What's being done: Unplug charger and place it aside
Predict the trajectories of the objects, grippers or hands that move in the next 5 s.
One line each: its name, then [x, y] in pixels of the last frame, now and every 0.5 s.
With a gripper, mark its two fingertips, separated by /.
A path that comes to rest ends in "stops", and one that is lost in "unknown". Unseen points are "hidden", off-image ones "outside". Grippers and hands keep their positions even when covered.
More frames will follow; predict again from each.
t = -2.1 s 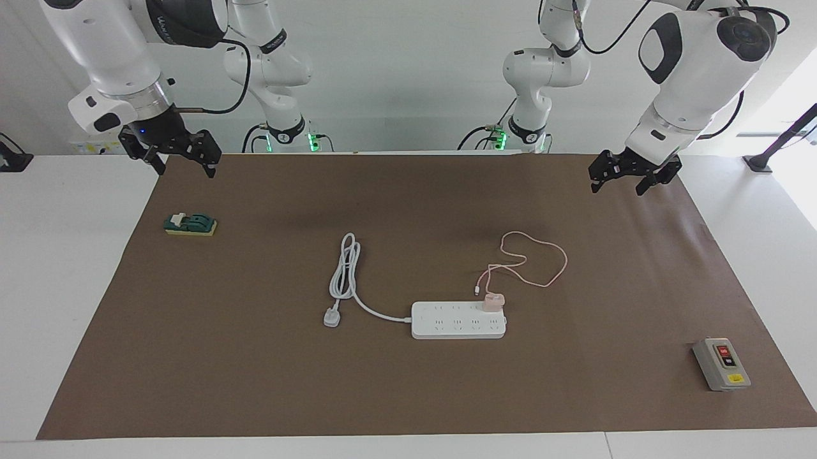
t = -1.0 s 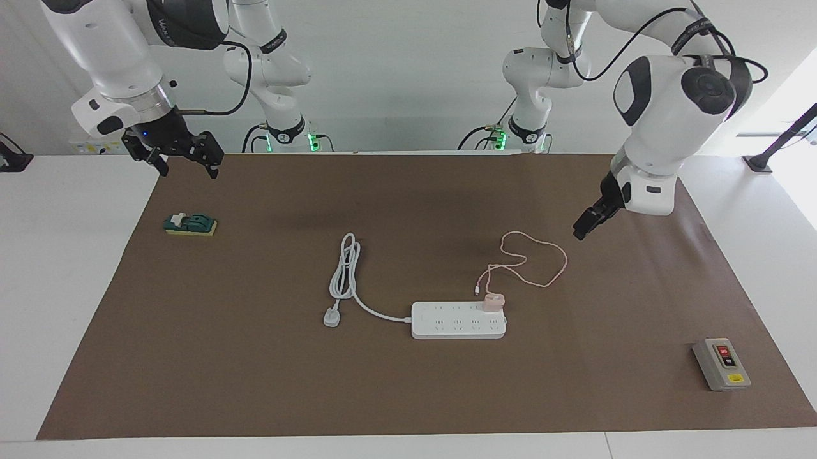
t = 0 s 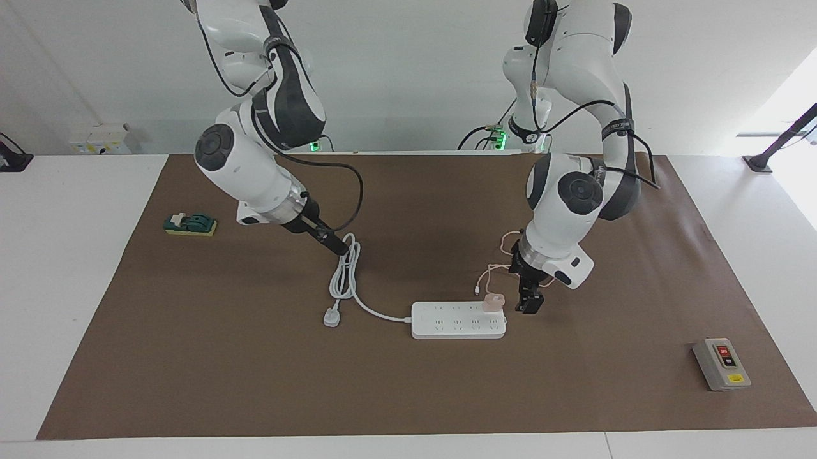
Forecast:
robot's left gripper: [522, 308]/[515, 274] [500, 308]/[493, 274] [494, 307]/[487, 274] [495, 309]/[487, 276] [495, 309]/[489, 288] [494, 309]/[491, 297] stops
robot's right gripper: [319, 230]/[342, 251] [381, 251]/[395, 281] [411, 272]/[418, 306] [422, 294]/[428, 329] [424, 303]/[429, 338] [426, 304]/[432, 339] stops

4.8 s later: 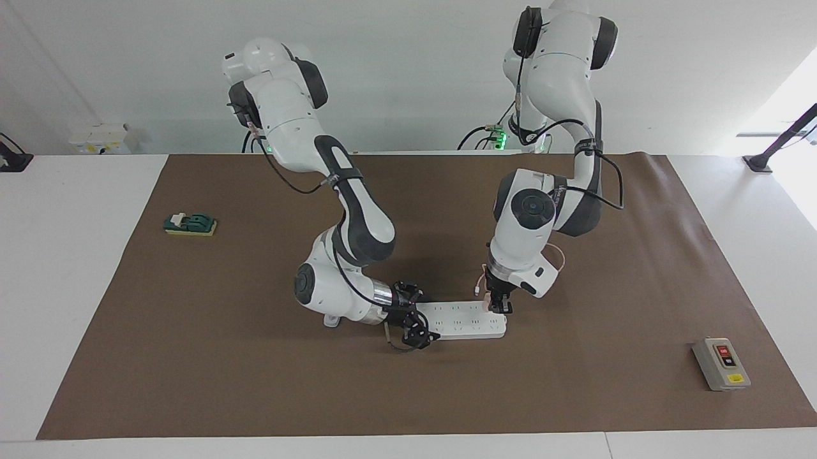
pink charger with cable: [494, 302] [494, 302] [494, 302] [494, 302] [495, 301] [512, 286] [550, 274] [627, 254] [659, 254] [646, 268] [635, 291]
robot's left gripper: [494, 309]/[492, 297] [494, 309]/[492, 297] [494, 309]/[492, 297] [494, 309]/[492, 297] [495, 309]/[493, 297] [513, 292]/[511, 279] [547, 280]/[549, 268] [625, 248]/[636, 243] [657, 247]/[672, 246] [652, 250]/[679, 249] [647, 246]/[690, 245]
robot's right gripper: [429, 303]/[437, 337] [429, 304]/[437, 337] [429, 305]/[437, 338] [432, 307]/[439, 339] [432, 307]/[439, 339] [432, 307]/[439, 339] [432, 307]/[439, 339] [432, 307]/[438, 340] [429, 306]/[435, 339] [413, 307]/[418, 340] [396, 301]/[401, 336]

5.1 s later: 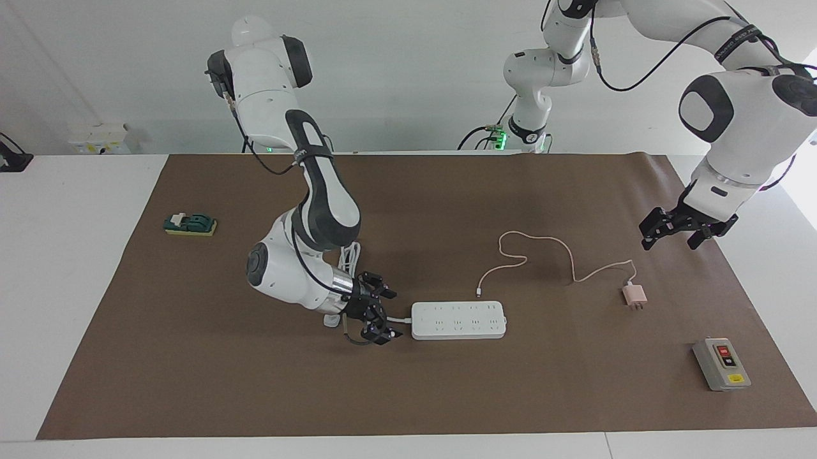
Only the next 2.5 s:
robot's left gripper: [649, 245]/[692, 244] [654, 204]/[697, 202] [648, 187]/[689, 185] [625, 192]/[667, 190] [614, 187]/[656, 189] [608, 186]/[651, 189]
robot's right gripper: [393, 298]/[399, 333] [359, 273]/[372, 305] [312, 264]/[340, 285] [228, 255]/[267, 262] [181, 209]/[226, 208] [176, 183]/[222, 181]

